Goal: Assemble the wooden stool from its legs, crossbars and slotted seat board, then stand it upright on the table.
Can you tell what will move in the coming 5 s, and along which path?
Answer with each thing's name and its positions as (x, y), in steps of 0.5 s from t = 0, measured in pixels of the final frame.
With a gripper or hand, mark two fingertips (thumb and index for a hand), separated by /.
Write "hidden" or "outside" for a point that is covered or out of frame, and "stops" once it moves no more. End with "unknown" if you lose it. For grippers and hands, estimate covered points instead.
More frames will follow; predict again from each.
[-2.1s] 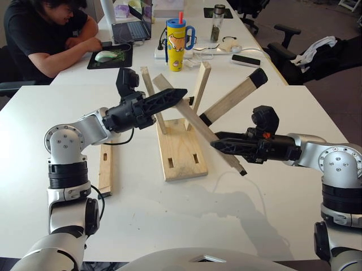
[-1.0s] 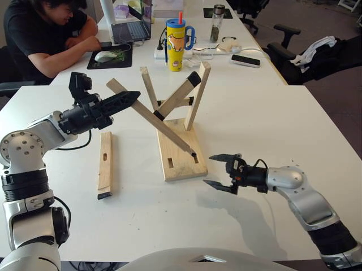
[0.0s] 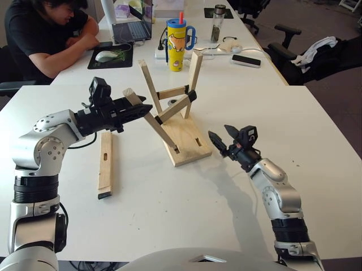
wooden seat board with two legs and crossbar: (181, 119) (181, 118) (181, 118) (182, 120) (175, 120) (171, 120) (172, 119) (172, 120) (170, 119) (168, 118) (167, 117)
wooden leg with attached crossbar: (158, 116) (165, 120) (170, 124) (173, 127) (167, 129) (164, 130) (165, 129) (165, 129) (162, 128) (155, 127) (152, 126)
left gripper: (153, 106)/(146, 98) (160, 115)/(155, 105) (168, 121)/(163, 110) (171, 126)/(167, 113) (147, 124)/(141, 111) (122, 83)/(110, 73) (133, 55)/(120, 50) (177, 91)/(172, 87) (126, 25)/(115, 26) (131, 10)/(119, 13) (116, 43)/(100, 46)
right gripper: (208, 131)/(224, 125) (199, 140)/(213, 135) (194, 146)/(207, 142) (193, 148)/(206, 145) (188, 150)/(201, 146) (186, 149)/(198, 147) (186, 148)/(198, 149) (187, 148)/(198, 150) (184, 148)/(196, 150) (181, 148)/(192, 149) (179, 147)/(191, 148)
hand on the right: (94, 40)/(99, 43) (96, 41)/(101, 45) (98, 43)/(102, 47) (100, 47)/(103, 51) (102, 45)/(107, 48) (103, 43)/(110, 45) outside (98, 46)/(102, 51) (90, 43)/(96, 44) (89, 44)/(94, 47) (92, 45)/(96, 49)

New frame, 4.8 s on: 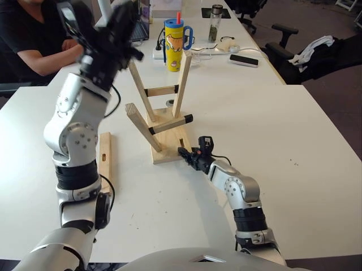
wooden leg with attached crossbar: (152, 126) (153, 126) (146, 127) (141, 128) stops
slotted wooden leg: (105, 165) (105, 165) (105, 165) (105, 165) (98, 160) (83, 111) (127, 75) (186, 44) (200, 84) (215, 125) (219, 139)
left gripper: (135, 2)/(122, 5) (87, 106)/(67, 107) (106, 143)/(87, 144) (113, 174)/(97, 174) (104, 166)/(90, 166) (93, 117)/(78, 119) (144, 68)/(125, 68) (210, 21)/(187, 19) (207, 82)/(190, 75) (204, 143)/(193, 132) (203, 156)/(196, 144)
right gripper: (178, 148)/(190, 148) (180, 147)/(192, 148) (176, 148)/(189, 150) (174, 148)/(188, 150) (184, 145)/(197, 145) (202, 141)/(215, 141) (212, 131)/(225, 131) (220, 120)/(233, 121) (229, 118)/(240, 116) (238, 116)/(246, 111) (239, 119)/(243, 115)
hand on the right: (88, 45)/(93, 48) (97, 45)/(101, 50) (96, 43)/(100, 48) (96, 41)/(100, 45) (54, 75)/(60, 77) outside outside outside outside outside outside

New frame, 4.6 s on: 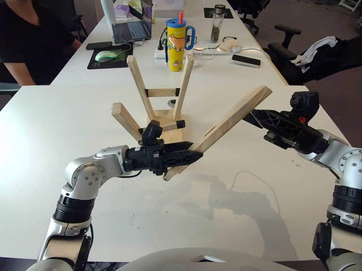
wooden seat board with two legs and crossbar: (162, 118) (162, 118) (162, 118) (162, 118) (162, 118) (162, 118) (161, 116) (160, 115) (156, 113) (153, 114) (151, 119)
wooden leg with attached crossbar: (141, 128) (141, 128) (141, 128) (141, 128) (141, 128) (141, 128) (141, 126) (141, 125) (132, 122) (126, 121) (126, 131)
slotted wooden leg: (218, 133) (219, 140) (220, 148) (220, 136) (218, 111) (203, 122) (195, 119) (194, 119) (204, 114) (210, 111) (204, 123)
left gripper: (203, 155)/(193, 143) (204, 156)/(196, 144) (204, 158)/(199, 145) (196, 161)/(191, 146) (184, 166)/(175, 146) (178, 179)/(171, 158) (177, 174)/(170, 154) (176, 174)/(171, 153) (160, 173)/(157, 151) (146, 175)/(146, 153) (145, 184)/(148, 161)
right gripper: (240, 116)/(248, 110) (239, 120)/(242, 116) (238, 125)/(236, 122) (234, 114)/(232, 110) (228, 93)/(229, 87) (208, 107)/(209, 99) (196, 110)/(197, 99) (195, 113)/(193, 100) (208, 107)/(207, 95) (215, 104)/(216, 92) (210, 116)/(211, 104)
hand on the right: outside outside outside outside outside outside (79, 37)/(80, 44) (60, 64)/(64, 67) (49, 76)/(54, 78) (41, 85)/(46, 86) (42, 85)/(47, 86)

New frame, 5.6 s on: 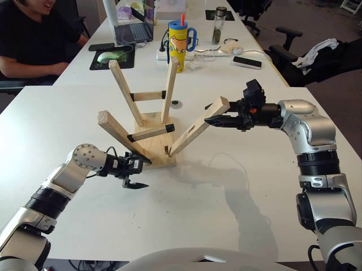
wooden seat board with two legs and crossbar: (152, 121) (152, 121) (152, 121) (154, 123) (156, 126) (158, 126) (159, 125) (160, 125) (159, 127) (158, 128) (161, 122)
slotted wooden leg: (199, 127) (200, 128) (201, 128) (201, 130) (201, 131) (199, 129) (194, 131) (188, 133) (184, 134) (180, 134) (177, 130)
left gripper: (149, 186)/(152, 163) (149, 186)/(152, 163) (149, 187)/(152, 164) (145, 189)/(150, 166) (140, 192)/(148, 169) (141, 191)/(149, 169) (144, 191)/(151, 168) (147, 191)/(152, 168) (148, 192)/(152, 169) (148, 192)/(152, 169) (168, 171)/(163, 153)
right gripper: (204, 120)/(205, 108) (205, 121)/(205, 109) (205, 123)/(205, 110) (205, 126)/(204, 113) (204, 127)/(203, 114) (203, 124)/(202, 111) (197, 127)/(196, 113) (190, 129)/(189, 115) (183, 131)/(183, 117) (178, 132)/(178, 117) (174, 126)/(176, 113)
hand on the right: (64, 64)/(68, 66) (74, 57)/(79, 59) (84, 50)/(90, 53) (90, 46)/(95, 49) (89, 46)/(95, 49) (91, 46)/(97, 49) (93, 45)/(99, 49) (95, 46)/(100, 50) (96, 50)/(101, 54) (96, 53)/(101, 56) (92, 52)/(97, 55)

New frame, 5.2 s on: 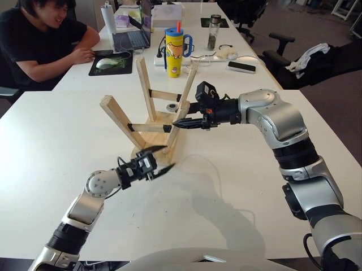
wooden seat board with two legs and crossbar: (162, 119) (163, 119) (159, 118) (160, 116) (160, 114) (157, 112) (158, 112) (158, 112) (156, 112) stops
wooden leg with attached crossbar: (131, 124) (132, 123) (127, 123) (127, 121) (127, 119) (126, 119) (129, 118) (129, 119) (126, 120) (124, 119) (123, 120)
slotted wooden leg: (176, 128) (177, 127) (173, 126) (173, 125) (173, 123) (172, 121) (176, 121) (176, 121) (174, 121) (171, 121) (170, 121)
left gripper: (175, 163)/(167, 146) (153, 86)/(144, 79) (163, 112)/(158, 115) (120, 106)/(116, 111) (99, 106)/(96, 112) (156, 122)/(151, 127) (161, 124)/(156, 128) (153, 143)/(150, 148) (152, 143)/(149, 152) stops
right gripper: (173, 124)/(175, 111) (173, 123)/(176, 111) (169, 122)/(171, 109) (169, 120)/(171, 106) (169, 119)/(170, 104) (168, 117)/(169, 103) (174, 118)/(173, 104) (174, 118)/(173, 104) (170, 117)/(171, 104) (178, 129)/(182, 114) (198, 92)/(206, 84)
hand on the right: (90, 51)/(95, 55) (89, 52)/(93, 56) (88, 50)/(92, 54) (89, 42)/(93, 48) (87, 40)/(91, 45) (76, 51)/(80, 55) (76, 50)/(79, 54) (78, 49)/(81, 53) (90, 41)/(96, 43) (90, 44)/(96, 47) (90, 44)/(95, 48)

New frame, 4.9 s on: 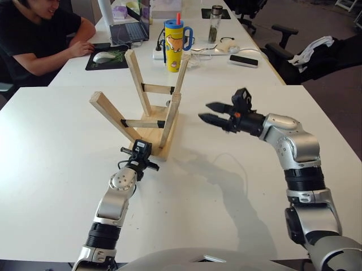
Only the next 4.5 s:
wooden seat board with two legs and crossbar: (155, 112) (156, 112) (157, 112) (166, 113) (175, 113) (176, 113) (176, 113) (173, 111) stops
wooden leg with attached crossbar: (123, 120) (124, 119) (126, 119) (128, 115) (131, 112) (132, 111) (132, 111) (147, 116) (150, 118) (150, 118)
slotted wooden leg: (170, 121) (171, 121) (172, 120) (171, 123) (170, 124) (171, 123) (171, 123) (193, 116) (197, 114) (196, 114)
left gripper: (149, 142)/(147, 152) (150, 142)/(148, 152) (151, 142)/(148, 152) (150, 141)/(148, 151) (149, 140)/(147, 150) (151, 138)/(149, 149) (151, 138)/(148, 149) (138, 139)/(136, 148) (128, 124)/(126, 131) (118, 104)/(116, 110)
right gripper: (198, 115)/(205, 104) (199, 1)/(210, 0) (136, 67)/(141, 67) outside (151, 68)/(156, 68) (201, 131)/(208, 129) (145, 124)/(151, 123) (175, 124)/(180, 123) (205, 112)/(211, 113) (235, 97)/(242, 100)
hand on the right: (89, 45)/(94, 48) (91, 44)/(97, 47) (93, 43)/(98, 46) (92, 44)/(98, 48) (91, 46)/(96, 50) (92, 43)/(98, 47) (92, 44)/(98, 47) (81, 33)/(82, 28) outside outside

